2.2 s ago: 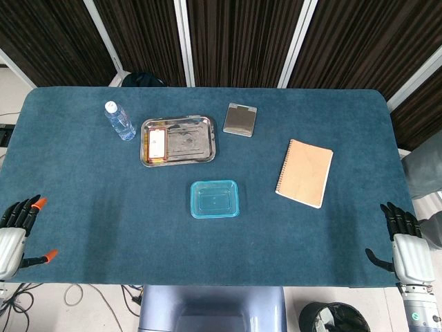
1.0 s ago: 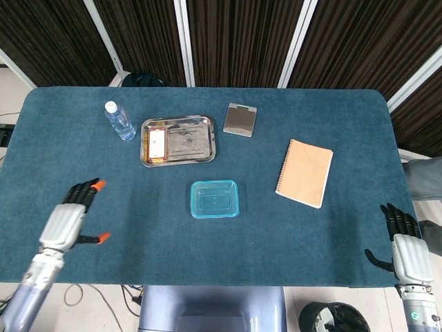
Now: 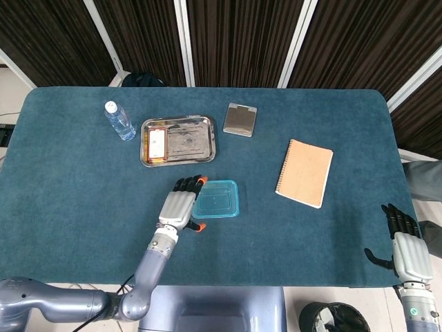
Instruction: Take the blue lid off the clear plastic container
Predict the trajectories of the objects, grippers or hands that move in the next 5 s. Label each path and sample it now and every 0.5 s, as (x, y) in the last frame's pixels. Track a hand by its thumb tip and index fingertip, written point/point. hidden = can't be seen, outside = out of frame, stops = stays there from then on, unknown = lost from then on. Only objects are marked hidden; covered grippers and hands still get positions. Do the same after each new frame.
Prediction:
blue plastic lid: (215, 199) (215, 199) (216, 198) (219, 199) (223, 200) (228, 208) (233, 218) (237, 226) (239, 229) stops
clear plastic container: (215, 200) (215, 200) (216, 199) (219, 200) (223, 201) (228, 209) (233, 219) (237, 227) (239, 229) stops
left robot hand: (205, 225)/(207, 178) (212, 220)/(214, 175) (217, 219)/(219, 173) (221, 219)/(222, 174) (221, 220)/(229, 176) (222, 226)/(236, 184) (224, 235)/(243, 194) (227, 243)/(248, 203) (230, 246)/(250, 206) stops
right robot hand: (365, 248)/(382, 205) (364, 248)/(381, 205) (364, 248)/(380, 205) (363, 249)/(379, 205) (361, 248)/(377, 204) (333, 252)/(342, 207) (297, 257)/(299, 212) (273, 260)/(276, 215) (259, 257)/(265, 212) (254, 252)/(260, 209) (253, 253)/(259, 211)

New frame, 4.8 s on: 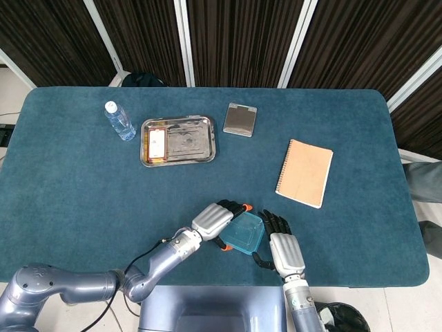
right robot hand: (253, 252)/(258, 212) (252, 254)/(259, 210) (251, 255)/(258, 211) (251, 256)/(259, 212) (251, 257)/(259, 211) (250, 257)/(261, 211) (248, 253)/(262, 206) (248, 252)/(262, 205) (246, 245)/(263, 199) (258, 245)/(270, 201) (257, 243)/(268, 199)

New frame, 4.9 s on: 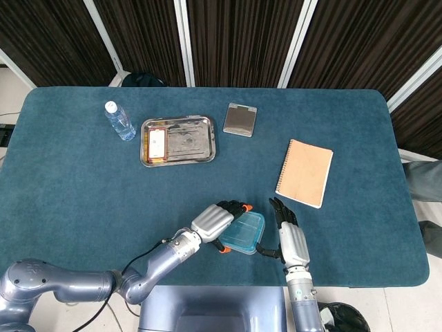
blue plastic lid: (241, 230) (240, 230) (240, 233) (233, 230) (241, 230) (244, 230) (250, 227) (252, 222) (250, 211) (262, 202) (265, 189)
clear plastic container: (241, 232) (240, 232) (240, 234) (233, 230) (240, 232) (242, 233) (244, 242) (242, 248) (240, 250) stops
left robot hand: (231, 250)/(252, 207) (229, 249)/(251, 207) (229, 251)/(253, 209) (220, 247)/(246, 206) (225, 246)/(254, 206) (226, 246)/(256, 207) (224, 245)/(255, 208) (217, 237)/(248, 198) (203, 226)/(228, 182) (178, 219)/(199, 172) (158, 217)/(174, 166)
right robot hand: (258, 243)/(269, 199) (256, 246)/(267, 201) (258, 245)/(264, 210) (251, 242)/(256, 212) (247, 252)/(248, 214) (247, 243)/(247, 221) (249, 237)/(248, 226) (252, 229)/(250, 223) (252, 212)/(252, 205) (267, 201)/(269, 190) (276, 194)/(283, 165)

